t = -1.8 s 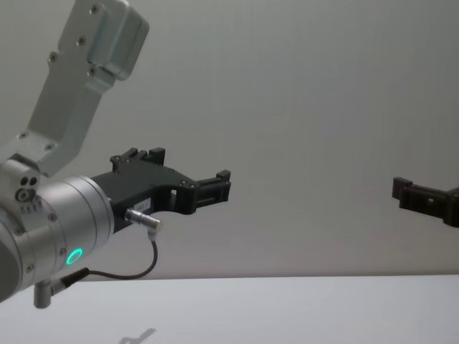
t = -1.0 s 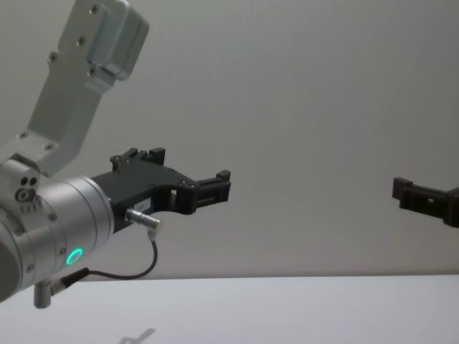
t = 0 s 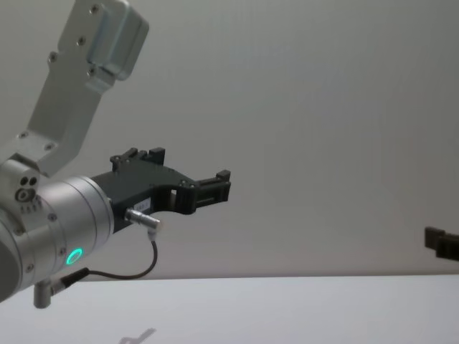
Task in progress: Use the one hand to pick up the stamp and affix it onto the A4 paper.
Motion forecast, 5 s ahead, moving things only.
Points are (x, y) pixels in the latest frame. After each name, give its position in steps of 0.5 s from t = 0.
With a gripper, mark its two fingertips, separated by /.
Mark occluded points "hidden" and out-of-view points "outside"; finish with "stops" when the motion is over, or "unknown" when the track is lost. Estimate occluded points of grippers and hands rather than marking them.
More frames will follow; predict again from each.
right gripper: (428, 237)/(458, 219) (449, 271)/(458, 252) outside outside outside (455, 343)/(458, 330) outside outside outside outside outside

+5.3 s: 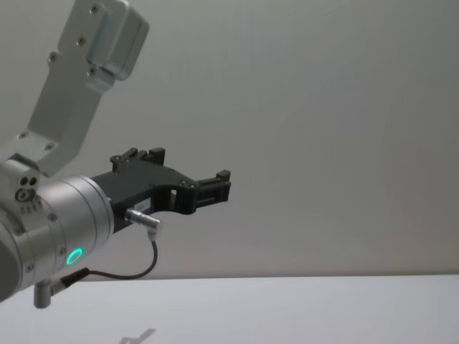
brown wooden stamp: hidden hidden hidden hidden hidden (450, 328) (417, 326) (368, 334) (327, 342) (289, 343) hidden
right gripper: outside outside outside outside outside (441, 320)/(458, 315) (404, 317)/(422, 311) (355, 329)/(374, 322) (314, 341)/(334, 335) (277, 343)/(297, 343) (252, 343)/(273, 343)

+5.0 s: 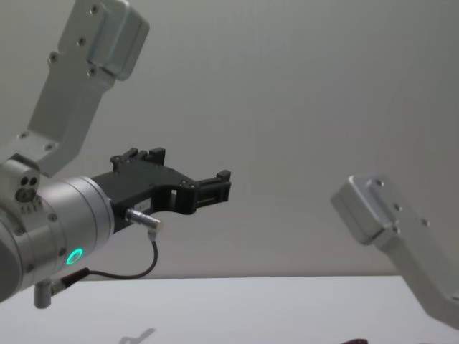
brown wooden stamp: hidden hidden hidden hidden hidden hidden (272, 306) (328, 303) (388, 314) (435, 322) (458, 333)
right gripper: (252, 343)/(273, 343) outside outside outside (234, 343)/(255, 343) (236, 321)/(259, 317) (257, 293)/(278, 285) (314, 291)/(333, 283) (375, 304)/(393, 295) (422, 317)/(440, 307) (450, 328)/(458, 319)

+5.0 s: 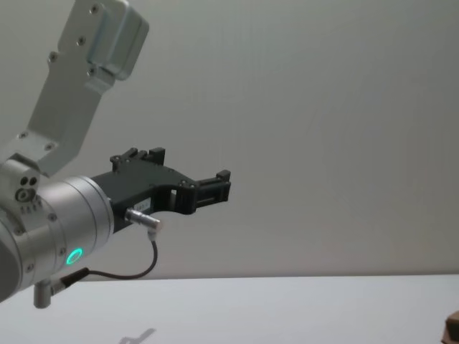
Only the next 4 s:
brown wooden stamp: (458, 333) (458, 340) (458, 343) (457, 343) (454, 343) stops
right gripper: (450, 328)/(458, 319) (458, 336)/(458, 327) (454, 340)/(458, 332) (448, 343)/(458, 340) (445, 343)/(458, 343) (441, 343)/(458, 343) (429, 343)/(458, 338) (418, 336)/(458, 317) (406, 299)/(458, 279)

